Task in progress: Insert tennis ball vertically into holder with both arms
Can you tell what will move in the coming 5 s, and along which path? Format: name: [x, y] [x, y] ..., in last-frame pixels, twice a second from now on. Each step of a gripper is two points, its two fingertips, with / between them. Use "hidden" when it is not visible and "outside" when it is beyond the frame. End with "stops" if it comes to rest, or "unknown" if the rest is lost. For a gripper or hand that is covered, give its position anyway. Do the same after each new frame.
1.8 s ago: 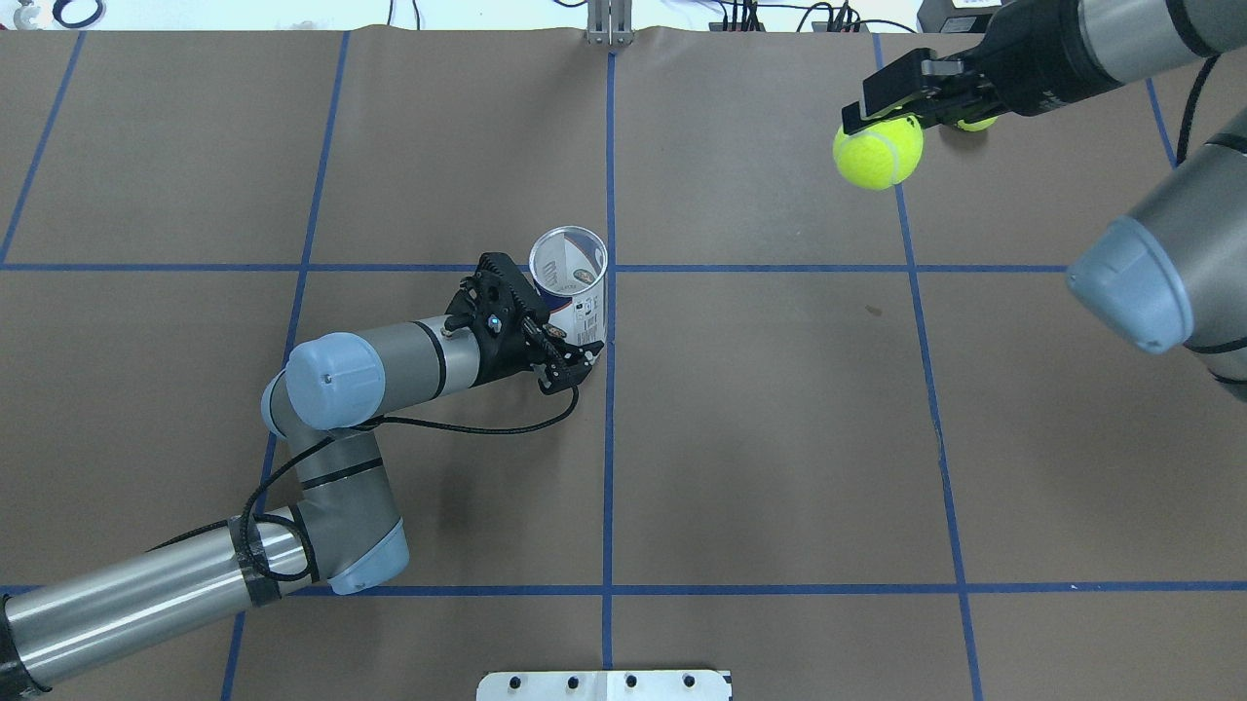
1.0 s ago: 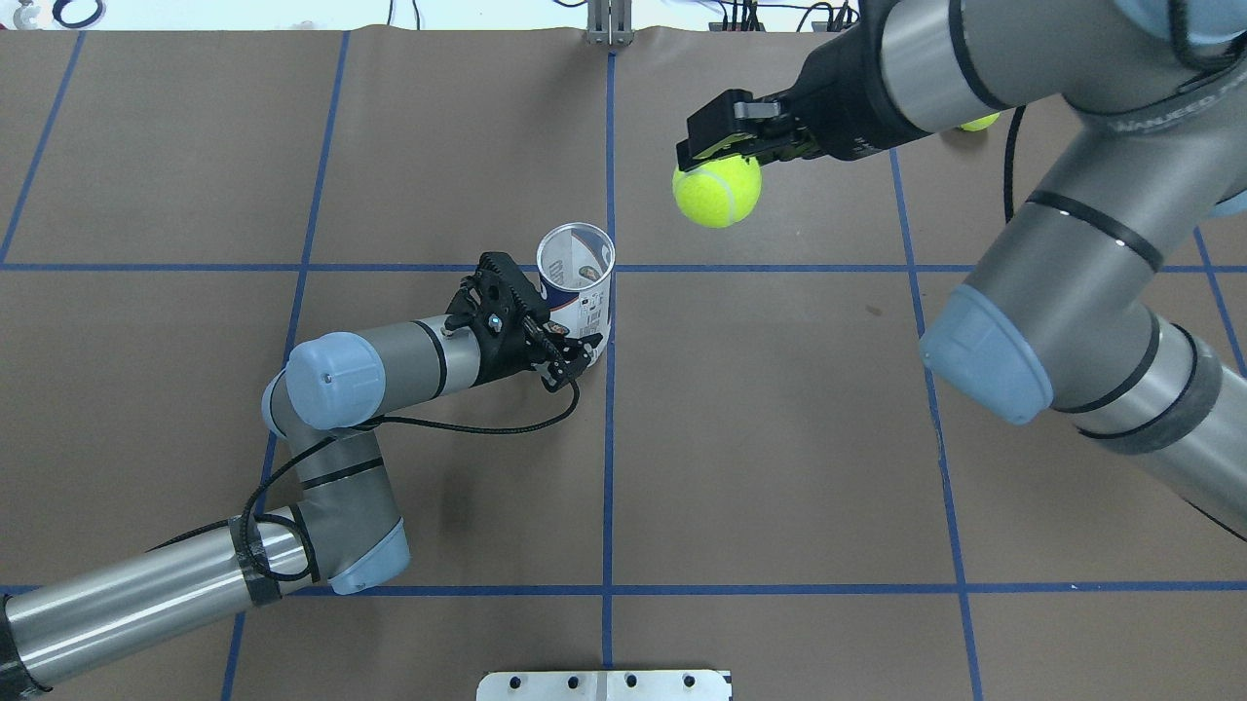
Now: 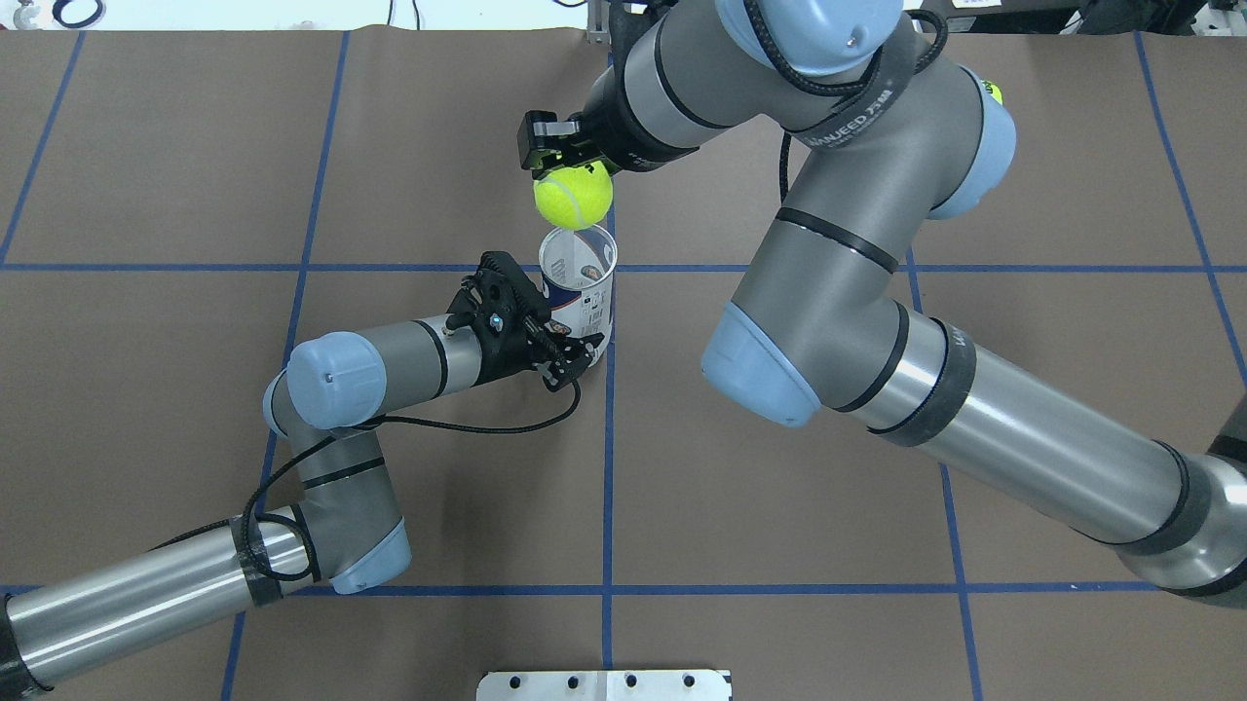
yellow tennis ball: [573, 193] [562, 209] [573, 219] [580, 226] [579, 239] [581, 249] [577, 250] [574, 253] stops
robot's right gripper: [541, 170]/[600, 169] [531, 188]/[588, 186] [544, 197]/[600, 195] [551, 204]/[607, 201] [546, 217]/[603, 214] [533, 224]/[616, 218] [531, 223]/[619, 218] [532, 224]/[620, 218] [535, 222]/[617, 217] [568, 218]/[579, 217] [580, 218]/[580, 218]

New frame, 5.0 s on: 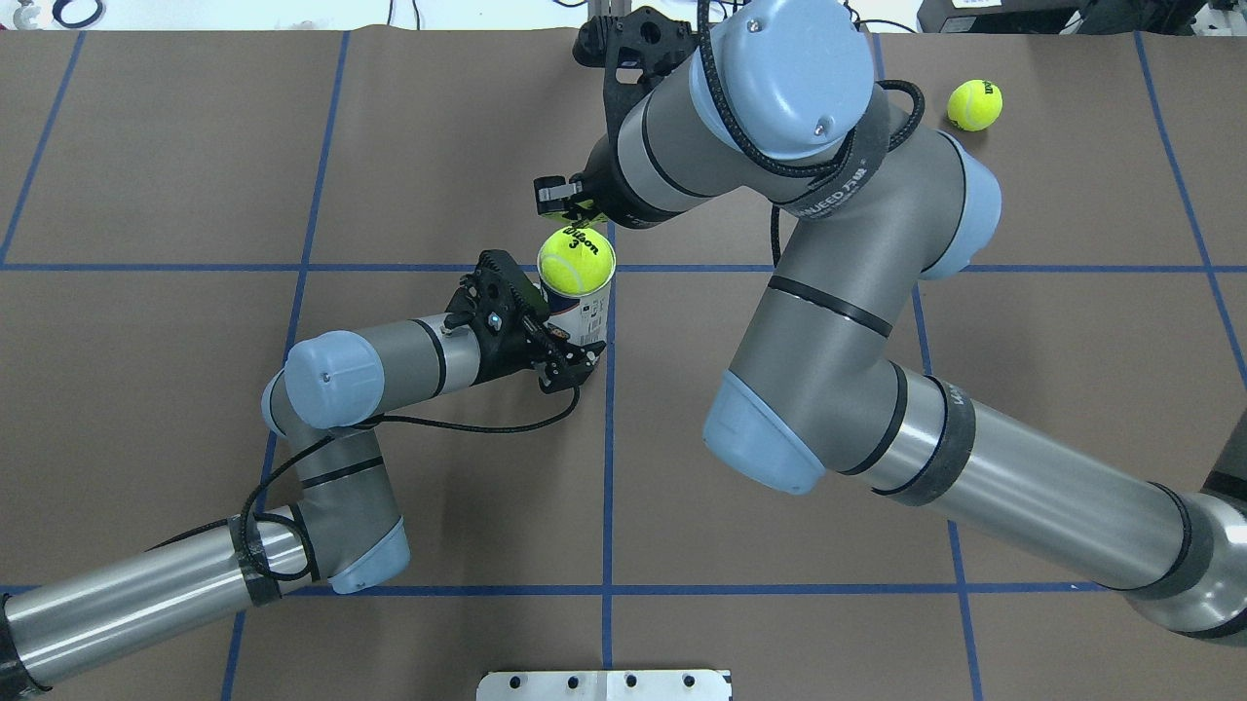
robot's right gripper: [580, 218]/[580, 218] [589, 221]/[589, 221] [583, 238]/[583, 238] [580, 249]/[580, 249] [575, 248]/[575, 248] [575, 248]/[575, 248] [575, 233]/[575, 233] [621, 161]/[675, 162] [811, 74]/[889, 78] [952, 68]/[1027, 59] [984, 86]/[1052, 72]

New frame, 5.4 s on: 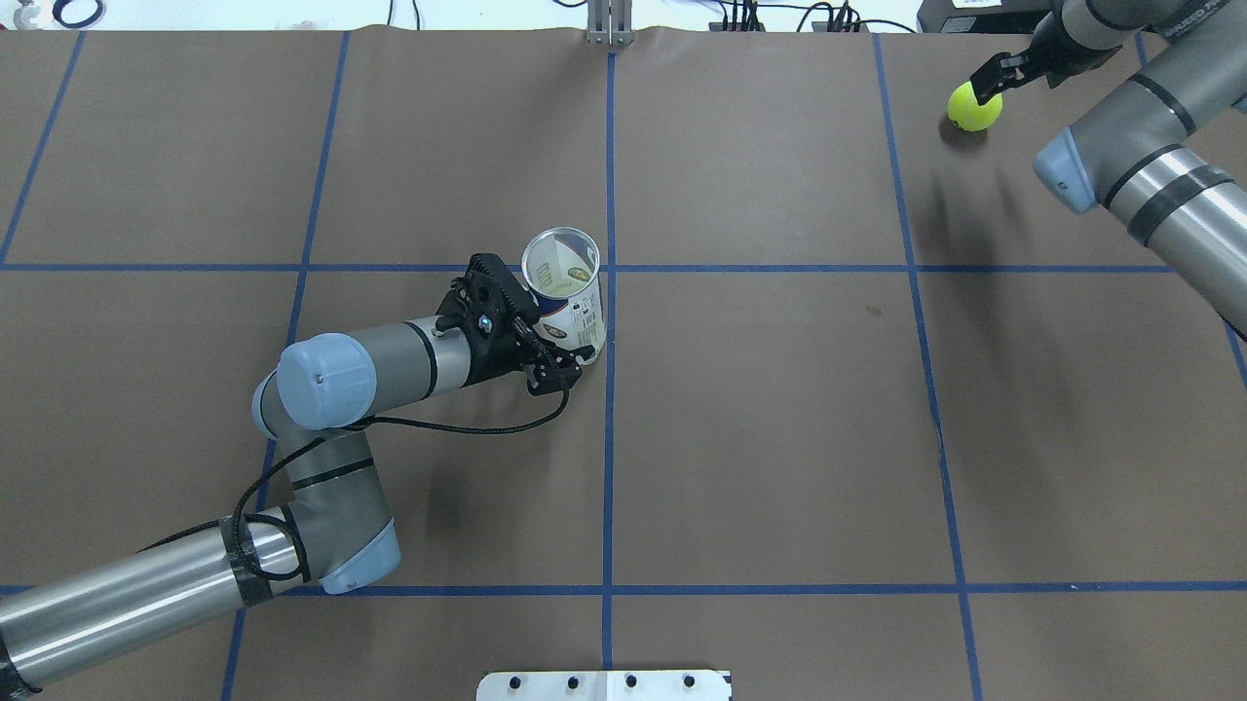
yellow tennis ball: [974, 105] [974, 105] [974, 105] [974, 105] [974, 105] [972, 97] [946, 76] [848, 89] [751, 101] [664, 115] [635, 145]
robot's right gripper: [981, 100]/[1047, 84] [965, 111]/[1029, 92] [957, 117]/[1020, 97] [945, 116]/[1007, 95] [950, 121]/[1013, 100] [953, 119]/[1005, 102] [938, 71]/[983, 56] [879, 6]/outside [754, 39]/[812, 40] [624, 125]/[687, 133] [583, 165]/[648, 173]

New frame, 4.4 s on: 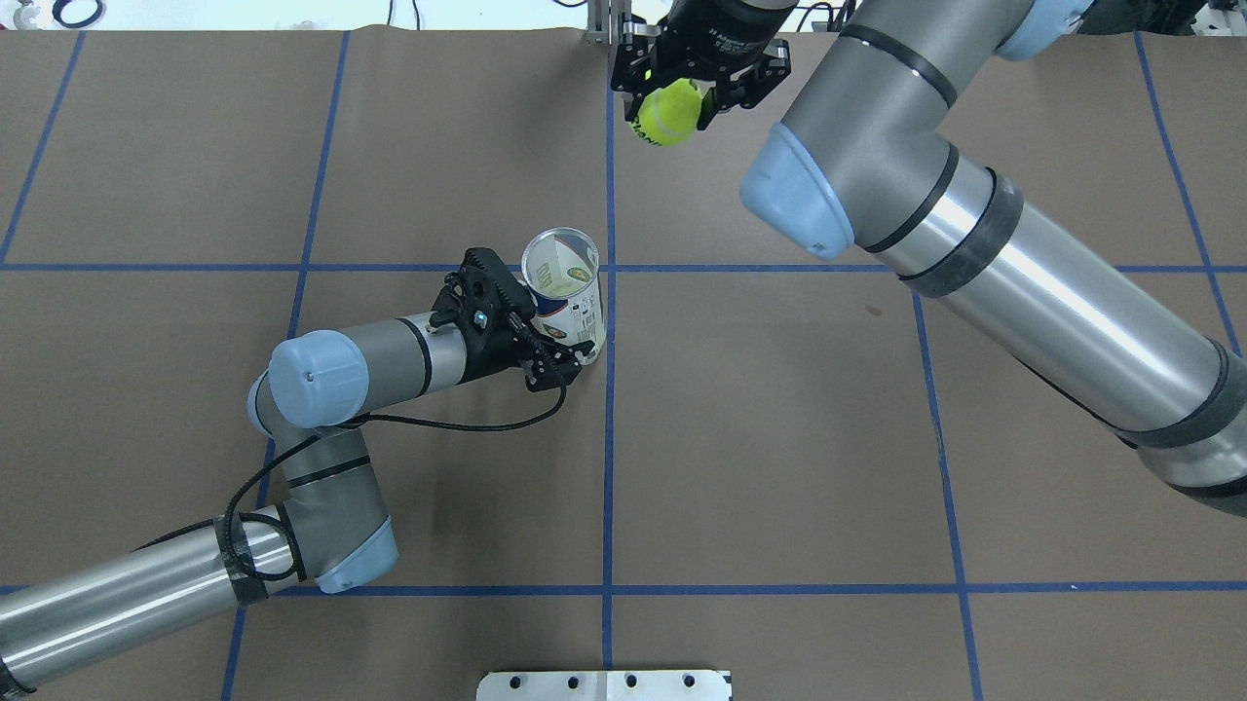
yellow tennis ball: [668, 111] [639, 140] [611, 169] [599, 186] [575, 215] [565, 240] [565, 244] [565, 272] [566, 298] stops
robot's left gripper: [547, 291]/[589, 344] [546, 292]/[588, 345] [548, 292]/[590, 345] [545, 294]/[587, 348] [544, 295]/[586, 349] [542, 296]/[584, 350] [539, 297]/[581, 351] [538, 298]/[579, 352] [538, 298]/[579, 352] [532, 299]/[573, 353] [503, 308]/[544, 363]
robot's right gripper: [637, 113]/[700, 121] [585, 163]/[650, 171] [576, 172]/[641, 180] [565, 190]/[630, 195] [540, 223]/[605, 225] [530, 248]/[595, 247] [530, 251]/[594, 251] [522, 249]/[601, 248] [515, 246]/[606, 245] [514, 226]/[609, 226] [520, 209]/[615, 211]

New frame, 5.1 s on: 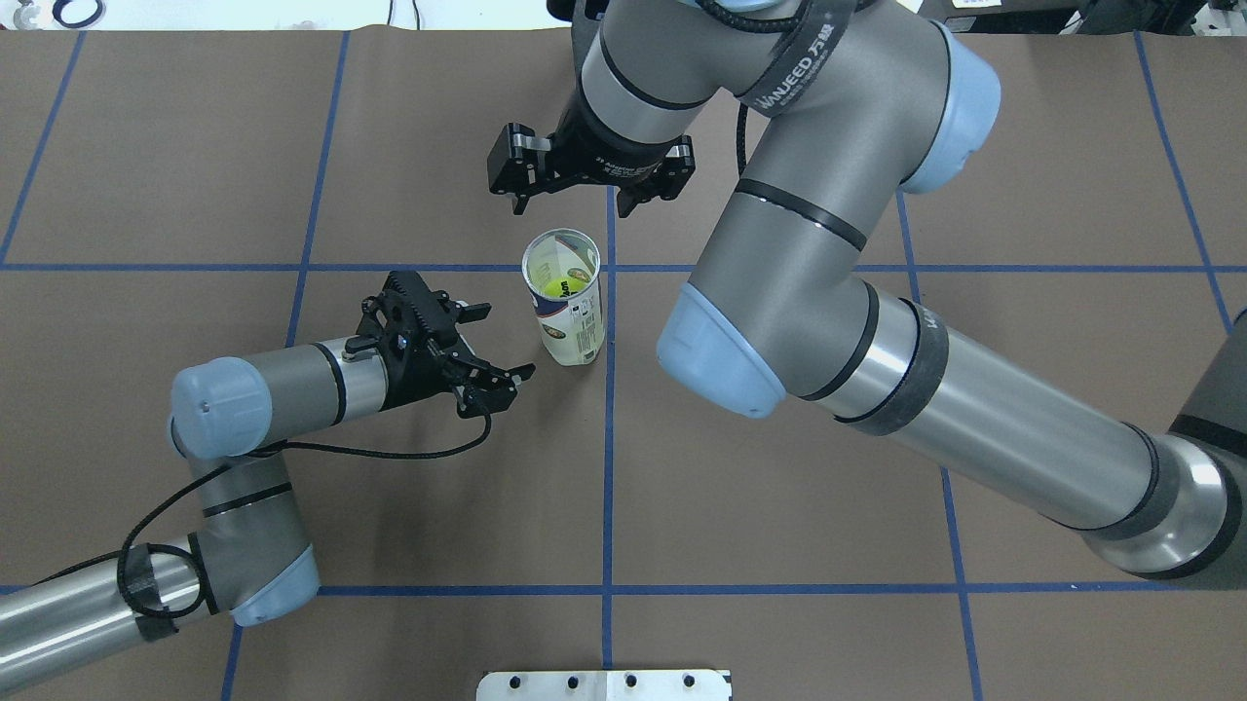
robot's left gripper: [493, 311]/[534, 367] [428, 260]/[475, 317] [253, 151]/[320, 194] [59, 121]/[143, 140] outside outside outside outside outside stops
robot's right gripper: [524, 205]/[619, 208] [650, 115]/[742, 132] [895, 67]/[974, 79] [1069, 73]/[1146, 68] [1172, 101]/[1243, 90] [1225, 160]/outside outside outside outside outside outside

